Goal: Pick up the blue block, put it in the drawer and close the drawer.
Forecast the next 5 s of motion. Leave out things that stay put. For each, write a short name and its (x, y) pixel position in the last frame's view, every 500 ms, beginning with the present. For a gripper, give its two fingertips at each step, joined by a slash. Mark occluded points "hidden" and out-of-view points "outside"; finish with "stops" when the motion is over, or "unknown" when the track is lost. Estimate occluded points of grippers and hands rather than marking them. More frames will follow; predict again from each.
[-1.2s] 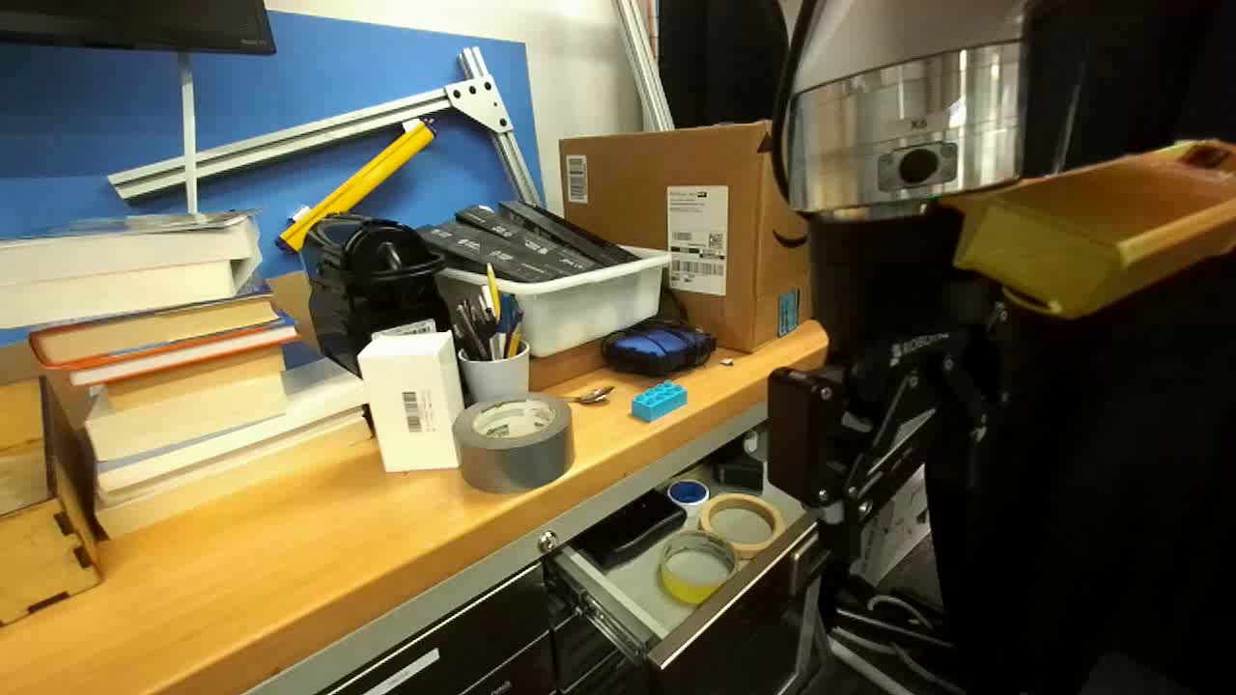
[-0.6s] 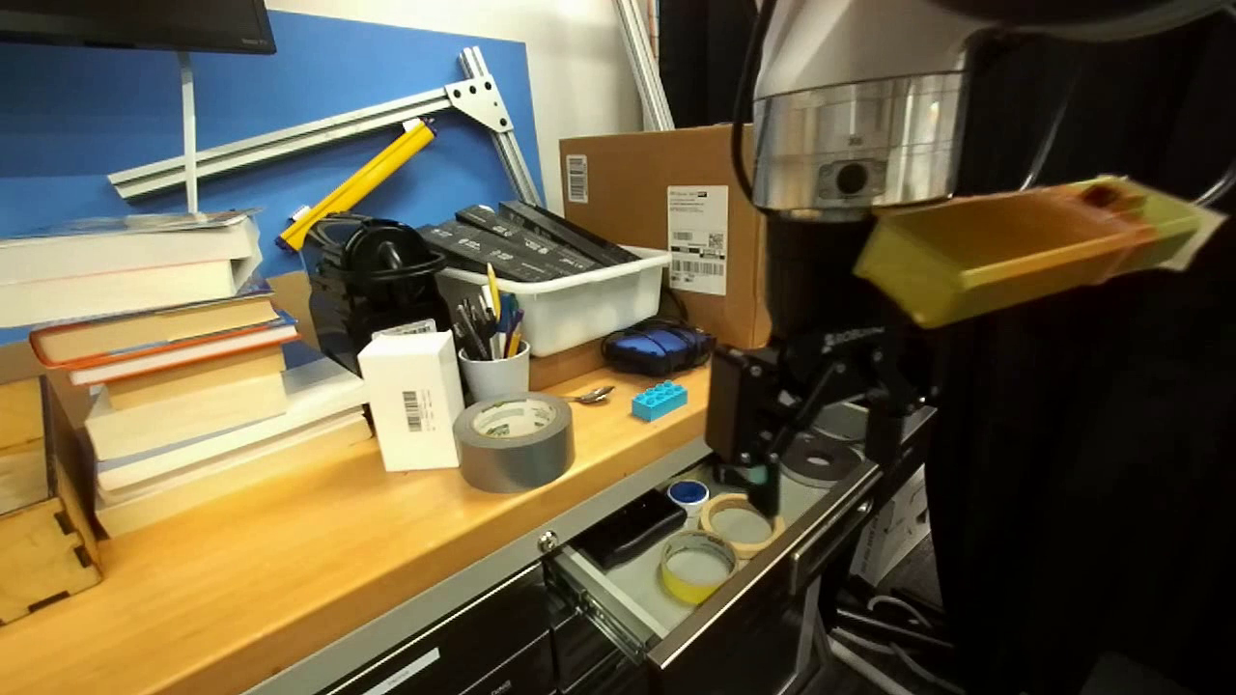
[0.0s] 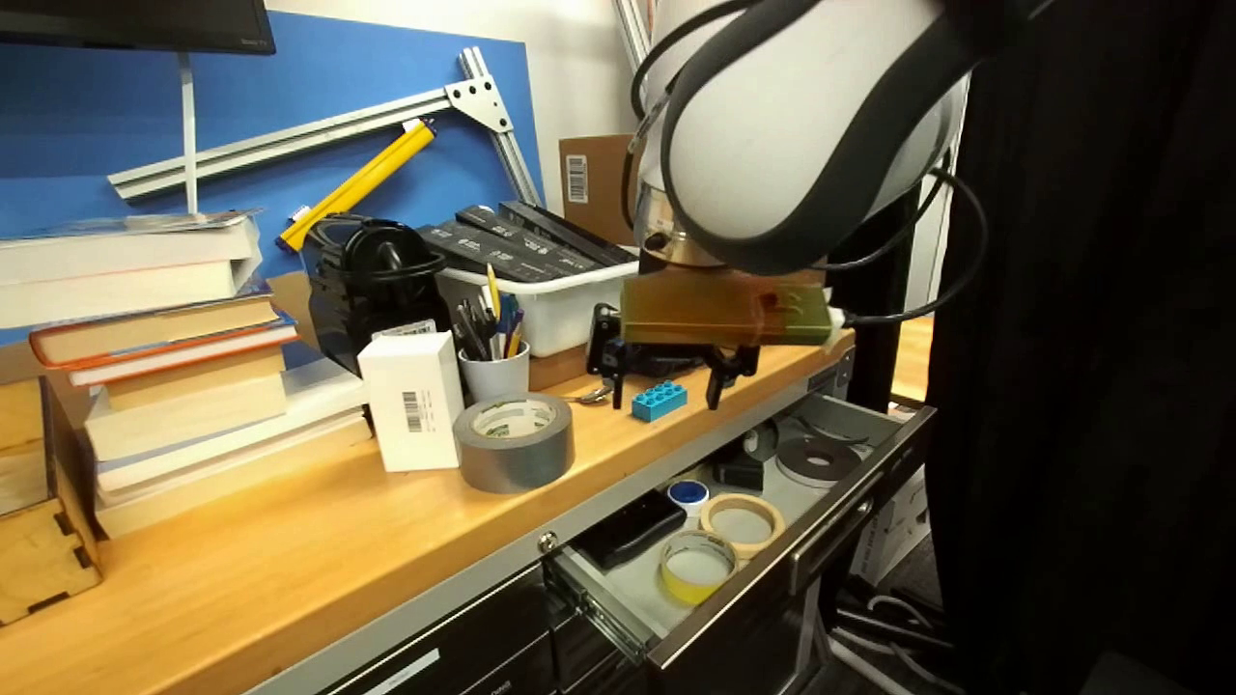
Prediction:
blue block: (659, 400) hidden hidden hidden hidden hidden (684, 413) (741, 521) (734, 557) (709, 571) hidden
grey drawer with black front: (742, 529) (742, 529) (742, 529) (742, 529) (742, 529) (742, 529) (742, 529) (744, 531) (750, 537) (744, 541) (716, 542)
gripper: (706, 402)/(619, 403) (707, 367)/(632, 357) (691, 423)/(618, 414) (684, 428)/(647, 423) (697, 412)/(632, 404) (681, 409)/(641, 405) (703, 419)/(674, 417) (762, 554)/(727, 555) (778, 558)/(723, 562) (881, 594)/(791, 633) (888, 682)/outside

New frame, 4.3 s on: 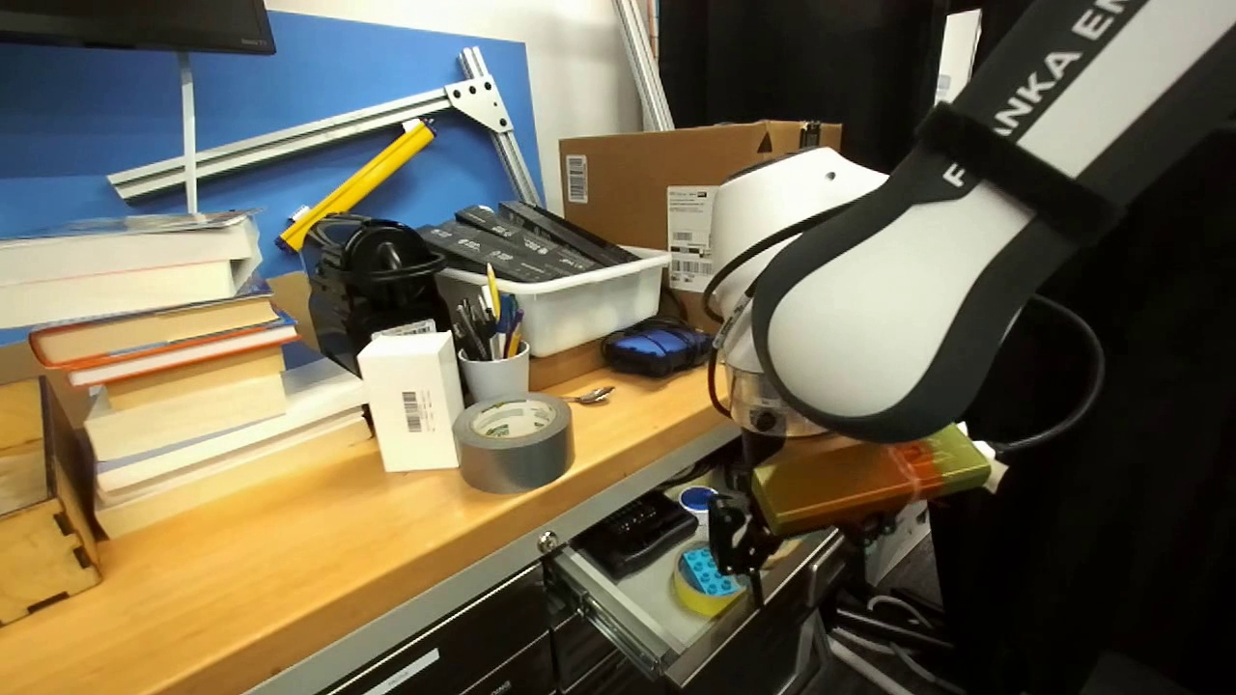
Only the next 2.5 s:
grey drawer with black front: (753, 541) (726, 542) (698, 543) (674, 544) (662, 541) (661, 541)
gripper: (849, 575)/(760, 600) (914, 667)/outside (804, 651)/outside (716, 558)/(636, 580) (713, 551)/(631, 566) (762, 664)/outside

